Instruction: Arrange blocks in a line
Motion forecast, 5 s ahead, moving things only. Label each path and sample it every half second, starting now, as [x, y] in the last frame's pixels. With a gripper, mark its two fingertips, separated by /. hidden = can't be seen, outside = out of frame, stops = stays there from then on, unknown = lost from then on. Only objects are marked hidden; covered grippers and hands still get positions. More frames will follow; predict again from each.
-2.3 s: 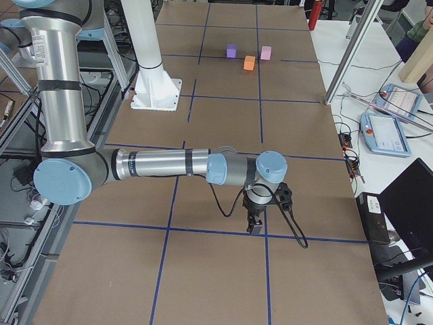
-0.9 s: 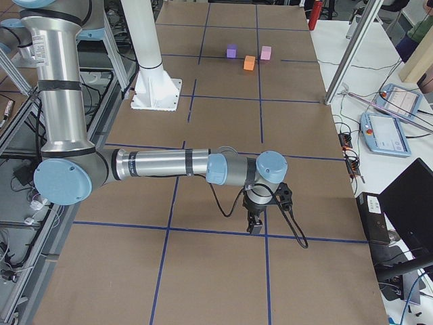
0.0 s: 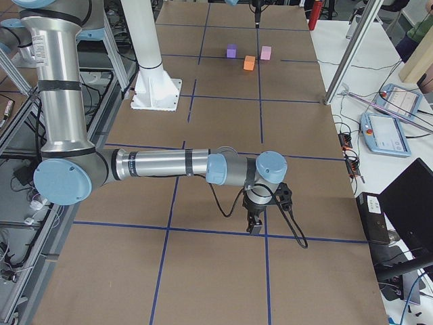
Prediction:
orange block: [249, 63] [249, 63] [249, 63] [249, 63] [249, 63] [250, 60] [252, 52] [254, 44] [252, 40] [250, 41] [249, 45]
robot's left gripper: [255, 25]/[253, 31] [251, 42]/[250, 49] [249, 50]/[247, 57] [247, 56]/[245, 63] [248, 59]/[245, 66] [246, 62]/[244, 69] [248, 62]/[246, 67] [252, 46]/[251, 50] [247, 40]/[247, 44] [246, 43]/[245, 47] [246, 48]/[245, 52]

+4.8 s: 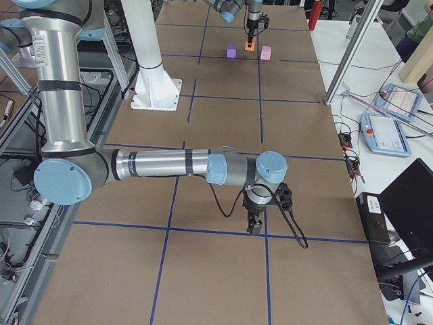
robot's left gripper: [246, 46]/[245, 50] [246, 50]/[244, 55] [245, 51]/[244, 56] [245, 52]/[244, 56] [245, 52]/[244, 56] [245, 50]/[244, 56] [246, 49]/[244, 56] [249, 44]/[248, 50] [250, 38]/[249, 45] [254, 31]/[253, 38] [260, 10]/[259, 16]

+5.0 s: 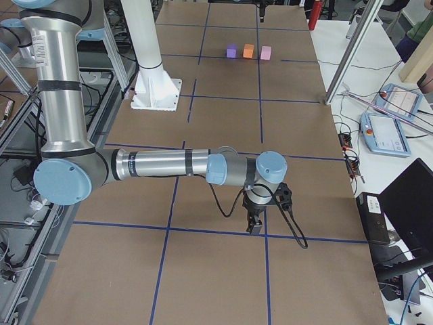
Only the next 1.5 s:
robot's left gripper: [260, 12]/[259, 18] outside/[257, 1] outside outside

